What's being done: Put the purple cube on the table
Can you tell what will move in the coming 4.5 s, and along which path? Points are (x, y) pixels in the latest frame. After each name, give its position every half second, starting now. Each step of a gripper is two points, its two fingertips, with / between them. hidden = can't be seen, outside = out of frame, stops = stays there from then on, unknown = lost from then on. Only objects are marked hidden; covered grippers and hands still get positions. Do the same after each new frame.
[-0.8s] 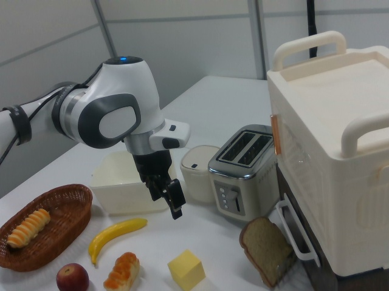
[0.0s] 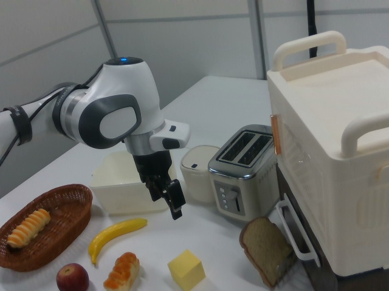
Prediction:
purple cube: hidden hidden hidden hidden hidden hidden hidden (213, 280) (196, 284) (196, 284)
yellow cube: (187, 270) (187, 270) (187, 270) (187, 270) (187, 270) (187, 270) (187, 270) (185, 269) (179, 265) (179, 265)
gripper: (178, 217)/(159, 201) (186, 222)/(166, 205) (241, 289)/(210, 264) outside outside outside outside (222, 275)/(198, 258) (200, 245)/(177, 232) (174, 214)/(152, 201)

